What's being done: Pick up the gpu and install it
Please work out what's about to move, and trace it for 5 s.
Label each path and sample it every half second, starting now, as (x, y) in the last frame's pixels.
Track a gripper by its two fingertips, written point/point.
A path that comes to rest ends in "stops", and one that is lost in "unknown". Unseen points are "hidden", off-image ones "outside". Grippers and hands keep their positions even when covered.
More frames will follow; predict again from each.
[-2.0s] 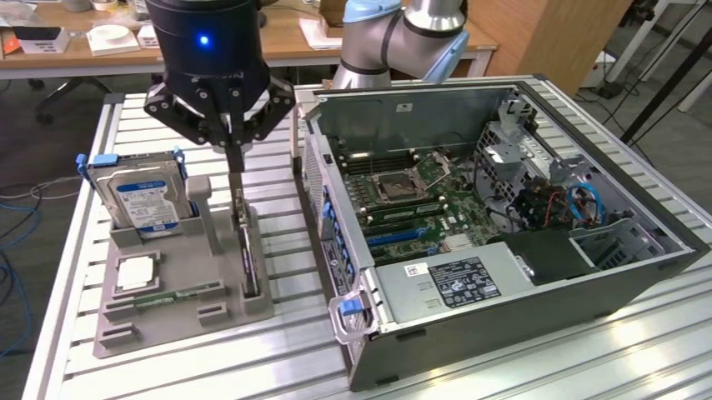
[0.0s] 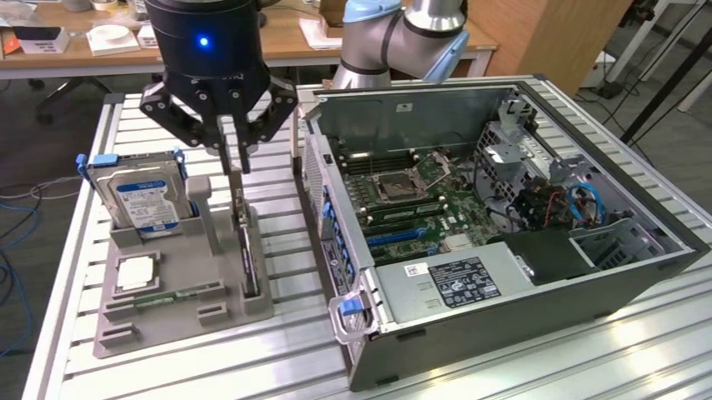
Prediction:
gripper: (244, 170)/(231, 171) (253, 169)/(222, 171) (256, 168)/(218, 171) stops

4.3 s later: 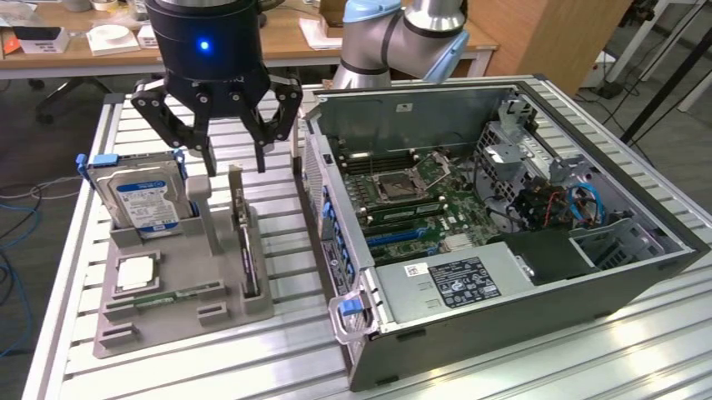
gripper: (259, 169)/(215, 173) (260, 171)/(216, 174) (260, 172)/(216, 176) (260, 174)/(216, 178) (260, 176)/(217, 180) (260, 179)/(218, 182) (261, 181)/(218, 185) (261, 184)/(219, 187) (261, 186)/(219, 190) stops

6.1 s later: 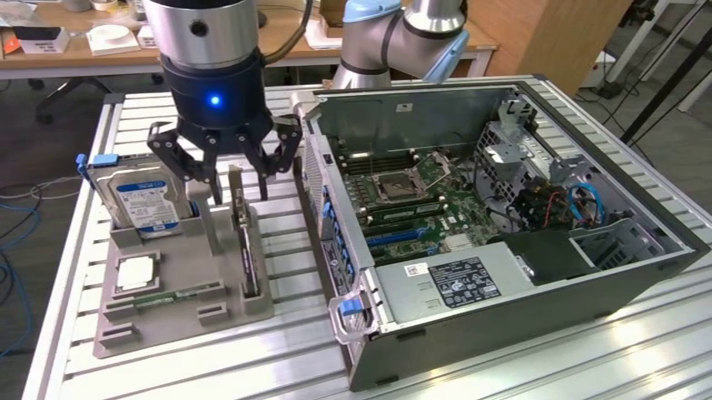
gripper: (262, 197)/(222, 201) (263, 198)/(222, 202) (263, 198)/(222, 202) (263, 199)/(222, 203) (263, 201)/(222, 205) (263, 205)/(223, 209) (264, 208)/(224, 212) stops

